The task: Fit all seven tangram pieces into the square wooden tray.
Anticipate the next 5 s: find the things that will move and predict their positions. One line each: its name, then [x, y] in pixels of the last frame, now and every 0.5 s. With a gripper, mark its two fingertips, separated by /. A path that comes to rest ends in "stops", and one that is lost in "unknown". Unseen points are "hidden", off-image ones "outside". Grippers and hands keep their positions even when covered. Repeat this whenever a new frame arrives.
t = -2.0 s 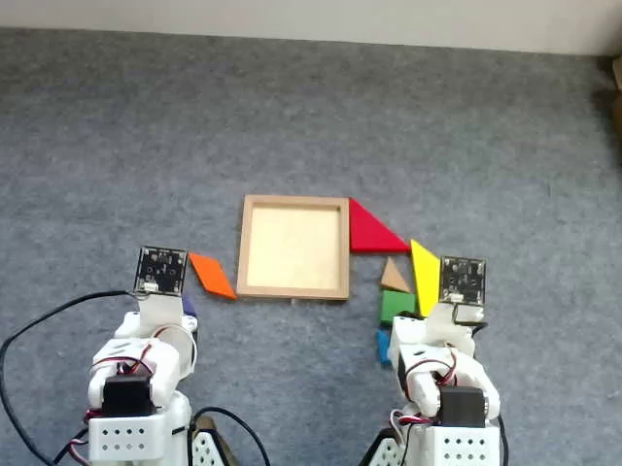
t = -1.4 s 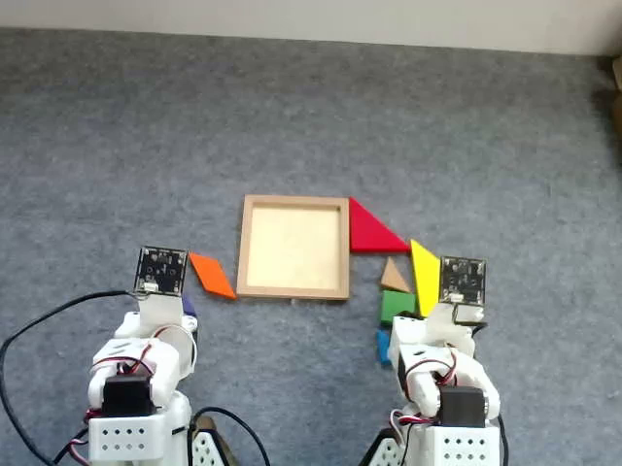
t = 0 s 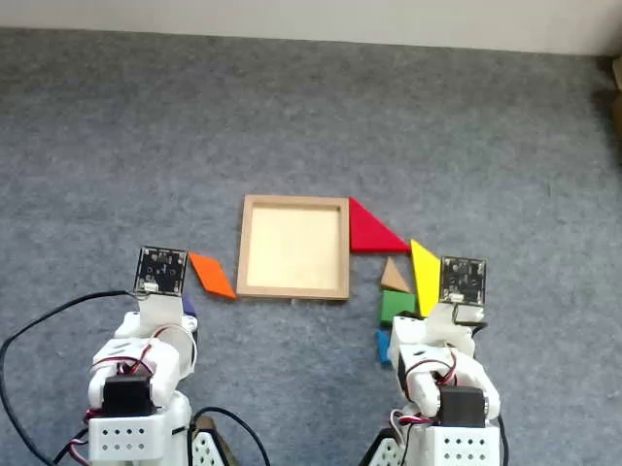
large yellow triangle: [431, 278] [431, 278] [431, 278] [431, 278] [431, 278] [431, 278] [432, 278] [438, 272] stops
right gripper: [401, 318]/[407, 314] [404, 323]/[410, 318] [417, 278]/[424, 272] [419, 271]/[428, 268] [419, 267]/[439, 266] [418, 270]/[451, 269] [418, 277]/[459, 276] [426, 271]/[464, 273] [432, 262]/[471, 265] [425, 273]/[467, 267] [426, 279]/[465, 261]

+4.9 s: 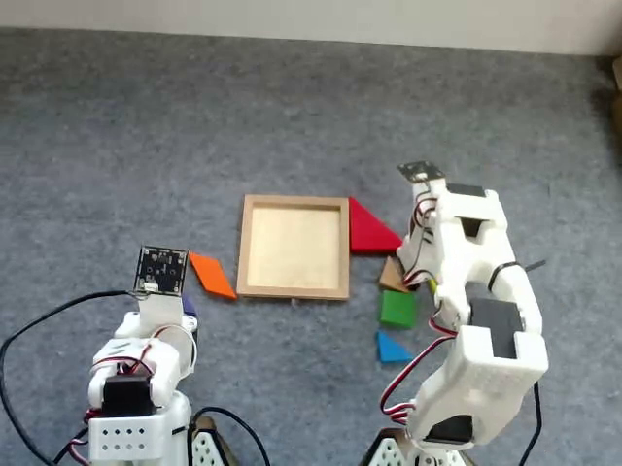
large yellow triangle: [441, 269] [443, 267] [452, 266] [451, 266] [450, 266] [447, 271] [444, 280] [444, 280] [445, 282] stops
right gripper: [426, 280]/[465, 261] [430, 274]/[466, 256] [436, 259]/[472, 244] [430, 257]/[470, 243] [430, 261]/[469, 245] [433, 263]/[472, 246] [434, 254]/[476, 241] [423, 253]/[470, 253] [425, 268]/[471, 278] [425, 277]/[472, 292] [423, 283]/[474, 300]

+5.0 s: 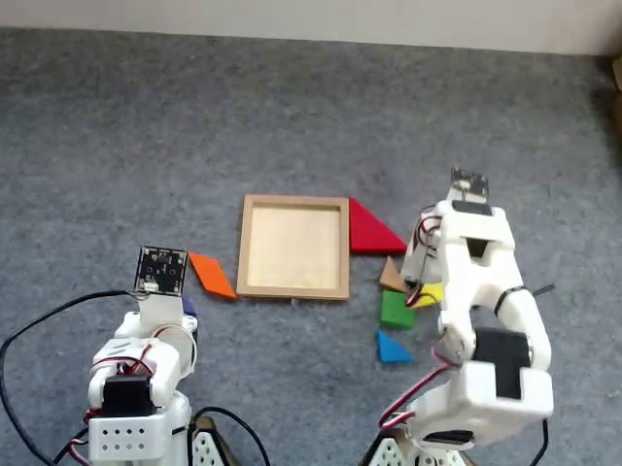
right gripper: [423, 283]/[474, 300] [425, 281]/[475, 301] [426, 277]/[474, 297] [427, 278]/[475, 298] [427, 284]/[478, 305] [426, 281]/[475, 301] [426, 280]/[475, 302] [426, 281]/[474, 302] [424, 280]/[470, 295] [423, 278]/[469, 291] [424, 281]/[469, 288]

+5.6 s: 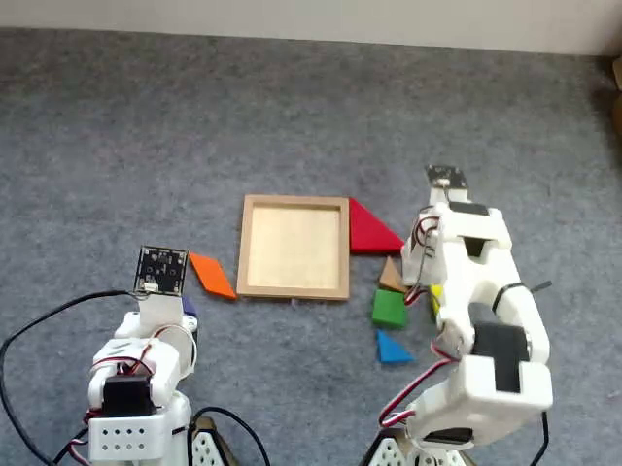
large yellow triangle: [445, 284] [444, 283] [443, 283] [437, 281] [433, 273] [409, 259] [391, 254] [408, 262] [411, 273] [407, 279] [413, 274]
green square: [390, 308] [390, 308] [390, 308] [390, 308] [390, 308] [390, 308] [390, 308] [390, 308] [390, 308] [390, 308] [388, 322]
small tan triangle: [393, 278] [393, 278] [393, 278] [393, 278] [393, 278] [393, 278] [393, 278] [393, 278] [393, 278] hidden [393, 294]
right gripper: [426, 285]/[467, 284] [426, 284]/[466, 281] [426, 283]/[466, 278] [423, 279]/[461, 274] [423, 272]/[459, 265] [396, 262]/[432, 253] [377, 259]/[413, 248] [394, 264]/[430, 254] [398, 278]/[431, 263] [395, 284]/[429, 270] [401, 279]/[436, 267]

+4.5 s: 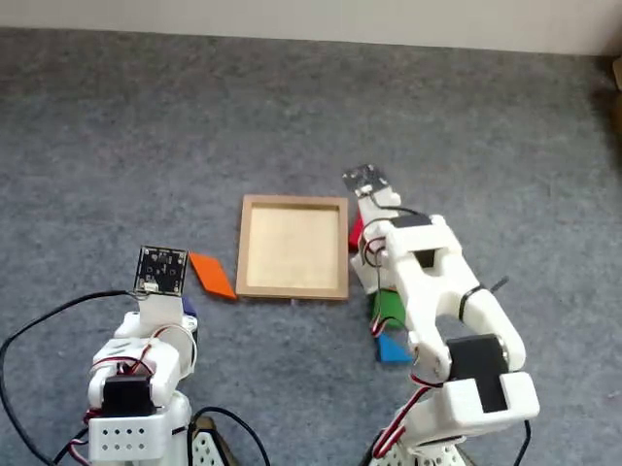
large yellow triangle: [407, 279] [413, 274] [379, 261] [344, 249] [310, 237] stops
green square: [390, 308] [388, 322] stops
right gripper: [395, 284]/[429, 270] [401, 279]/[436, 267] [367, 268]/[400, 254] [332, 258]/[363, 240] [297, 248]/[327, 227] [295, 248]/[331, 226] [318, 238]/[357, 220] [355, 221]/[395, 210] [354, 223]/[395, 217] [351, 222]/[392, 219] [354, 235]/[396, 229]

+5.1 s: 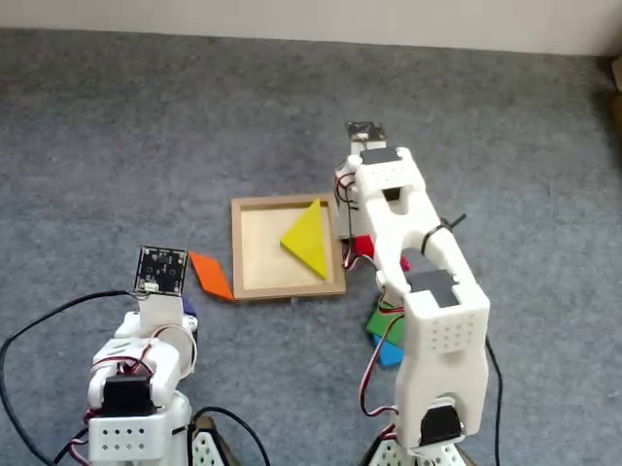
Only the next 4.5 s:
large red triangle: [379, 241] [386, 246] [393, 250] [398, 256] [402, 249] [383, 235] hidden hidden hidden [287, 208]
right gripper: [355, 239]/[398, 232] [364, 245]/[402, 233] [372, 251]/[407, 234] [378, 258]/[410, 237] [384, 251]/[414, 231] [362, 242]/[380, 216] [319, 235]/[321, 203] [305, 238]/[308, 201] [305, 243]/[320, 209] [303, 245]/[334, 219]

